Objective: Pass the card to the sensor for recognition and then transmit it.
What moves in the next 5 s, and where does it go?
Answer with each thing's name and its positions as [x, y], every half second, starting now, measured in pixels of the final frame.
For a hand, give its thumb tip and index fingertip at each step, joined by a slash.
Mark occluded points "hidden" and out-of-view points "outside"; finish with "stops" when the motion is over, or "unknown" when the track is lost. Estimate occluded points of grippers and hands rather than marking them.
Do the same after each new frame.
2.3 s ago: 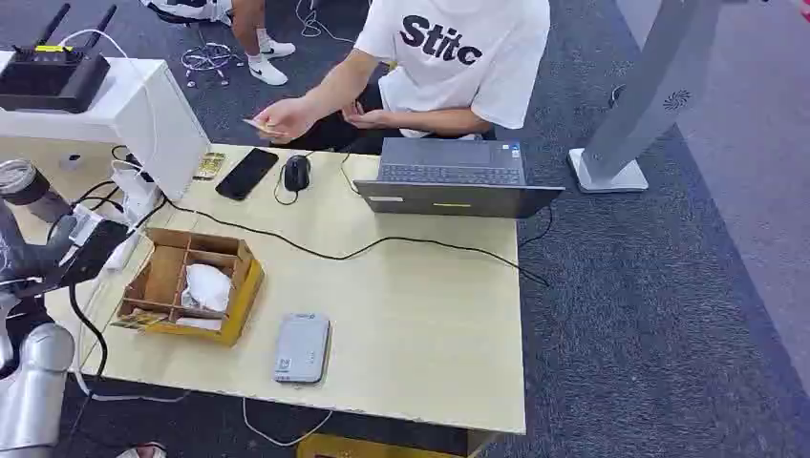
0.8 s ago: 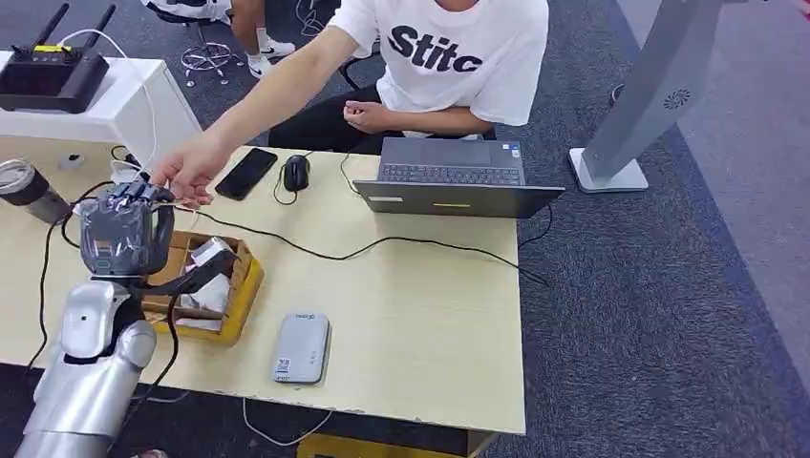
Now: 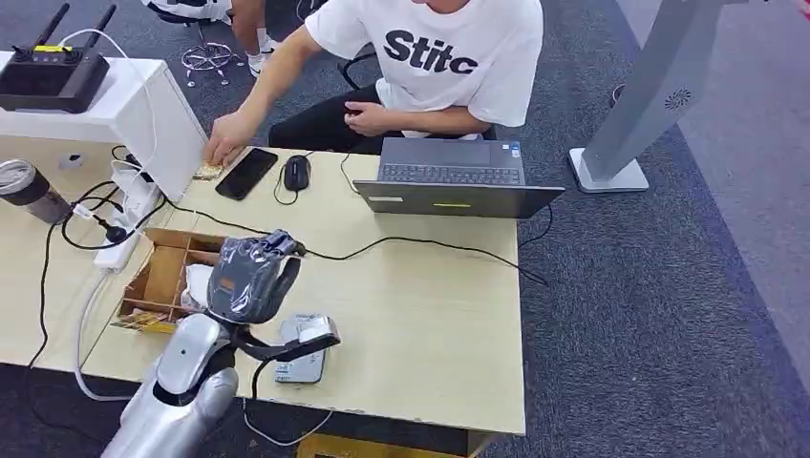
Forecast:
yellow printed card: [291, 256] [305, 296] [310, 328] [302, 340] [277, 332] [214, 269] [129, 220] [73, 195] [139, 165] [209, 141] [204, 166]
yellow printed card: [209, 167] [185, 178] [185, 321] [189, 328] stops
robot hand: [296, 259]/[296, 243] [304, 299]/[308, 285] [310, 333]/[314, 319] [300, 344]/[305, 331] [276, 335]/[280, 322] [210, 279]/[212, 264] [128, 230]/[123, 215] [68, 206]/[55, 188] [92, 209]/[66, 162] [128, 254]/[85, 171] [193, 331]/[152, 249]
human hand on the left: [210, 154]/[213, 164] [185, 168]/[176, 176] [178, 312]/[158, 324] [183, 318]/[167, 343] [193, 257]/[188, 277] [212, 200]/[202, 209] [162, 194]/[149, 194] [94, 194]/[83, 187] [151, 161]/[141, 157] [220, 134]/[209, 134] [217, 162]/[202, 164]
human hand on the right: [347, 105]/[346, 118] [347, 110]/[346, 124] [348, 115]/[347, 129] [350, 119]/[348, 130] [354, 121]/[350, 131] [355, 123]/[351, 132] [355, 126]/[351, 134] [354, 128]/[351, 135] [349, 125]/[346, 133] [347, 122]/[344, 130] [342, 125]/[338, 132]

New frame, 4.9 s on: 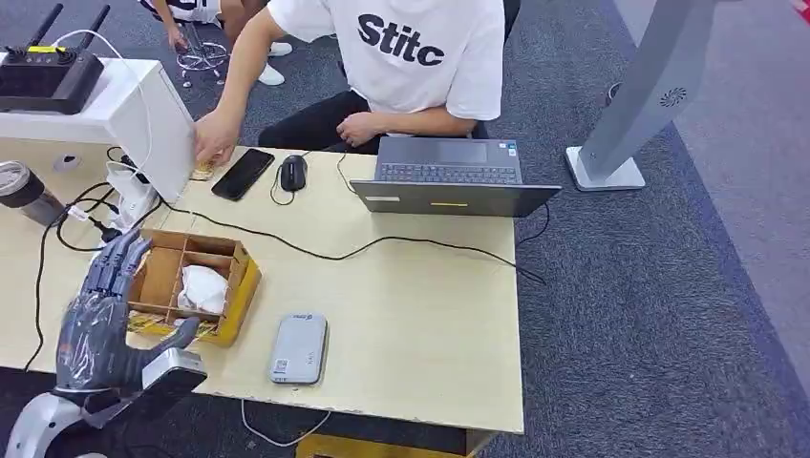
yellow printed card: [191, 332] [191, 331] [191, 330] [191, 330] [191, 330] [190, 331] [185, 335] [180, 338] [175, 340] [171, 338] [170, 335]
yellow cardboard box with dividers: [187, 287] [189, 286] [190, 286] [190, 286] [190, 286] [189, 287] [185, 290] [181, 293] [176, 297] stops
robot hand: [194, 321]/[148, 239] [192, 370]/[169, 287] [186, 399]/[177, 317] [166, 399]/[163, 322] [140, 388]/[135, 316] [123, 360]/[110, 292] [139, 358]/[123, 291] [155, 357]/[136, 290] [162, 351]/[143, 300] [157, 345]/[147, 320] [134, 336]/[133, 318]
human hand on the left: [218, 161]/[201, 162] [216, 167]/[204, 174] [219, 144]/[210, 151] [249, 111]/[242, 111] [278, 142]/[268, 144] [266, 193]/[243, 199] [254, 218]/[230, 220] [242, 242]/[217, 241] [233, 259]/[207, 255] stops

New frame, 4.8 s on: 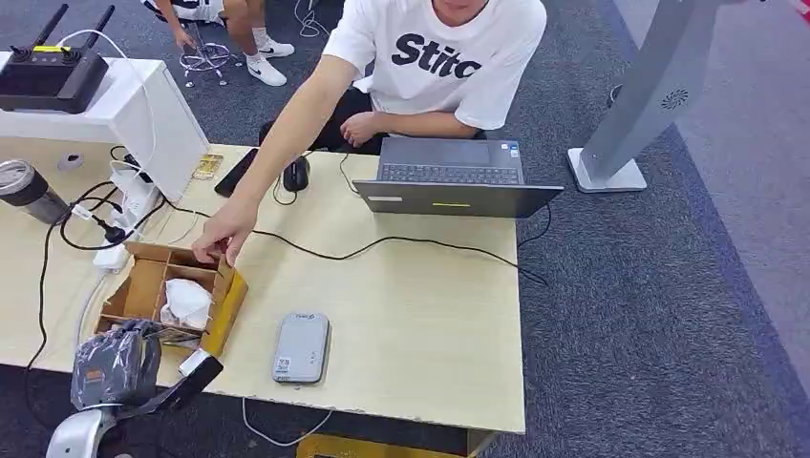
yellow cardboard box with dividers: [172, 300] [183, 296] [193, 293] [203, 290] [211, 293] [213, 293] [211, 293] [206, 295] [202, 298] [203, 301] [203, 305]
robot hand: [156, 344]/[154, 328] [101, 323]/[102, 303] [46, 302]/[50, 279] [9, 289]/[9, 258] [44, 312]/[13, 252] [73, 335]/[34, 264] [100, 354]/[65, 284] [129, 350]/[98, 282] [153, 349]/[127, 284] [151, 355]/[136, 304] [148, 347]/[140, 319]
human hand on the left: [229, 263]/[202, 258] [239, 257]/[214, 254] [249, 251]/[226, 250] [259, 247]/[237, 247] [267, 251]/[246, 249] [271, 251]/[249, 249] [270, 250]/[247, 250] [263, 253]/[240, 253] [258, 256]/[235, 256] stops

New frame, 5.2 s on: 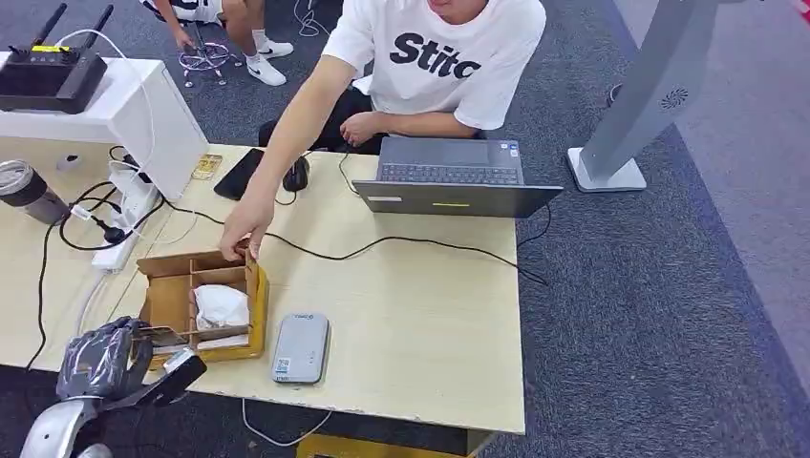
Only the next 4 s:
yellow printed card: [151, 330] [157, 337] [158, 340] [157, 338] hidden hidden hidden hidden [194, 132]
yellow cardboard box with dividers: [202, 307] [202, 305] [201, 307] [201, 309] [212, 292] [222, 274] [230, 261] stops
robot hand: [146, 340]/[140, 324] [151, 348]/[137, 291] [146, 345]/[148, 329] [144, 344]/[148, 329] [121, 298]/[123, 282] [97, 252]/[98, 236] [94, 212]/[94, 196] [171, 196]/[172, 181] [192, 183]/[200, 139]
human hand on the left: [253, 258]/[230, 258] [254, 256]/[232, 256] [253, 258]/[230, 258] [252, 258]/[229, 259] [202, 227]/[175, 232] [152, 197]/[122, 204] [122, 177]/[92, 184] [177, 202]/[159, 194] [202, 130]/[187, 132]

